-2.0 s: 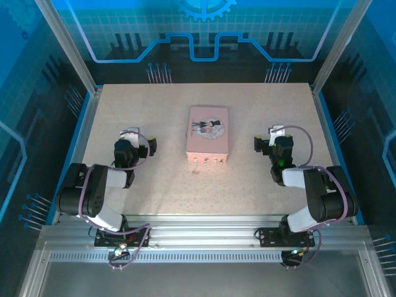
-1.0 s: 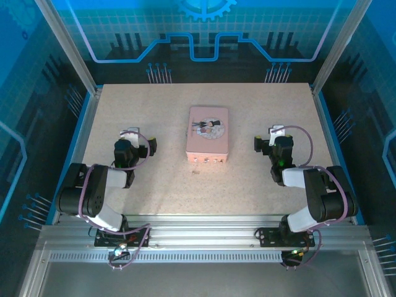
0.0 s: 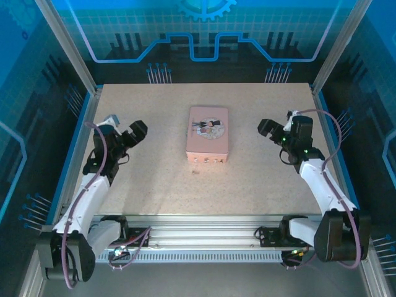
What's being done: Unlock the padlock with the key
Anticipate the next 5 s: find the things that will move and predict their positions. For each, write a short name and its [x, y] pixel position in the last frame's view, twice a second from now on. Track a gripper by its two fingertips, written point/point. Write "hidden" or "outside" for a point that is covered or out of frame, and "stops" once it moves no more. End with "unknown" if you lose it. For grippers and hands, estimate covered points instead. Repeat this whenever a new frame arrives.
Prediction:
small blue padlock: [187, 133] [187, 133] hidden hidden [194, 150] [194, 151] [197, 153] [199, 157] [202, 154] stops
robot's left gripper: [127, 135]/[143, 124] [165, 150]/[178, 142] [185, 143]/[197, 136] [201, 154]/[213, 149] [189, 144]/[203, 139] [178, 112]/[195, 106] [184, 123]/[199, 119] [175, 136]/[188, 131] [173, 141]/[187, 134] [173, 138]/[188, 131] [165, 143]/[179, 136]
robot's right gripper: [263, 124]/[280, 133] [239, 122]/[255, 130] [222, 116]/[237, 124] [206, 114]/[221, 118] [217, 113]/[236, 117] [234, 141]/[252, 149] [223, 149]/[238, 158] [217, 134]/[231, 141] [214, 127]/[228, 133] [215, 129]/[231, 135] [224, 124]/[241, 128]

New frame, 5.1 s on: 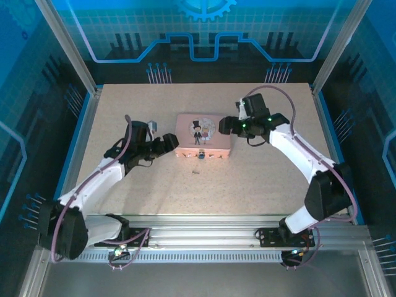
robot's left gripper: [163, 149]/[177, 142] [153, 176]/[166, 167] [151, 181]/[164, 172] [150, 184]/[163, 175] stops
robot's right gripper: [222, 128]/[237, 131] [203, 165]/[215, 162] [190, 172]/[199, 168] [190, 173]/[196, 171] [191, 173]/[195, 171] [190, 174]/[197, 171] [192, 167]/[202, 164] [193, 179]/[203, 175] [190, 177]/[198, 174] [191, 173]/[199, 170] [191, 172]/[194, 171]

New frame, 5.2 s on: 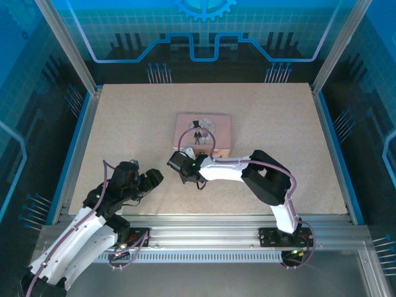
robot's left gripper: [149, 186]/[161, 177] [153, 182]/[165, 172] [171, 151]/[181, 144] [188, 134]/[195, 131] [205, 127]/[211, 127] [215, 128]/[219, 131] [220, 130]/[222, 132] [220, 132]/[221, 132] [220, 132]/[221, 134] [219, 131]/[223, 134] [221, 128]/[224, 131]
robot's right gripper: [192, 171]/[192, 171] [200, 157]/[200, 157] [222, 133]/[223, 133] [224, 125]/[225, 125] [218, 127]/[218, 127] [218, 124]/[218, 124] stops

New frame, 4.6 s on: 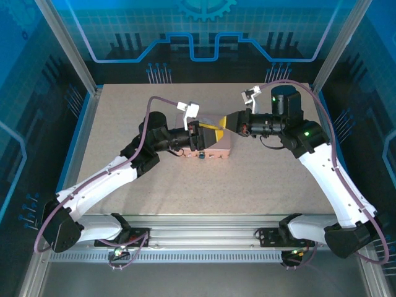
small silver keys: [223, 130] [223, 130] [223, 131] [223, 132] [222, 133] [222, 133] [222, 133] [218, 137] [215, 139] [219, 145] [219, 145]
robot's left gripper: [218, 130]/[223, 133] [221, 129]/[224, 132] [222, 132]/[223, 133] [221, 134]/[221, 134] [220, 135]/[221, 135] [219, 138]/[219, 138] [218, 138]/[218, 139] [215, 137]/[215, 137] [212, 143]/[212, 143] [214, 147]/[214, 147] [215, 148]/[215, 148]
robot's right gripper: [221, 123]/[221, 123] [221, 124]/[221, 124] [221, 124]/[221, 124] [222, 125]/[222, 125] [222, 126]/[222, 126] [224, 125]/[224, 125] [223, 125]/[225, 127] [241, 136]/[248, 140] [234, 144]/[241, 145] [227, 137]/[229, 135] [221, 141]/[220, 139]

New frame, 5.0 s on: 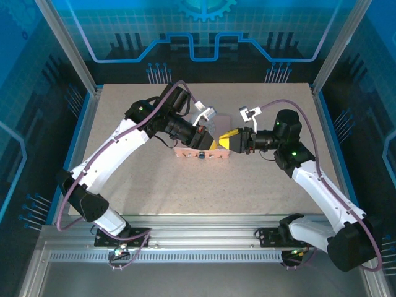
small silver keys: [219, 145] [219, 145] [220, 145] [221, 139] [218, 131] [214, 126] [213, 126] [213, 126] [214, 125] [214, 124] [210, 121]
robot's left gripper: [215, 148]/[215, 148] [216, 147]/[216, 147] [215, 147]/[215, 148] [197, 135]/[206, 135] [187, 130]/[198, 125] [188, 131]/[196, 122] [204, 118]/[208, 108] [216, 119]/[219, 110] [218, 118]/[220, 114] [219, 117]/[219, 117] [210, 111]/[211, 111]
robot's right gripper: [221, 141]/[220, 139] [220, 142]/[220, 139] [221, 143]/[221, 143] [227, 136]/[227, 135] [225, 126]/[225, 126] [215, 124]/[215, 123] [218, 126]/[219, 125] [217, 128]/[217, 127] [217, 126]/[217, 126] [218, 124]/[218, 124] [231, 127]/[241, 117]

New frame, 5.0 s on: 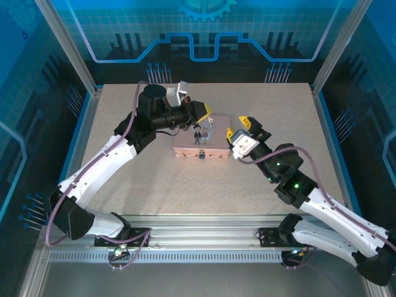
small silver keys: [210, 121] [202, 127] [207, 129] [212, 130] [214, 130] [213, 130] [212, 129] [211, 130] [213, 134] [215, 138] [218, 143]
robot's left gripper: [211, 111]/[211, 111] [201, 119]/[201, 119] [206, 124]/[206, 124] [215, 121]/[215, 121] [214, 119]/[215, 118] [213, 119]/[213, 119] [212, 118]/[212, 118] [212, 119]/[212, 119] [194, 126]/[204, 123] [205, 136]/[213, 134] [214, 141]/[217, 141]
robot's right gripper: [230, 127]/[240, 117] [236, 130]/[248, 125] [222, 134]/[226, 136] [220, 125]/[221, 127] [217, 126]/[217, 127] [215, 127]/[215, 128] [214, 128]/[214, 128] [214, 128]/[214, 128] [227, 127]/[227, 127] [224, 136]/[224, 136] [221, 142]/[221, 142]

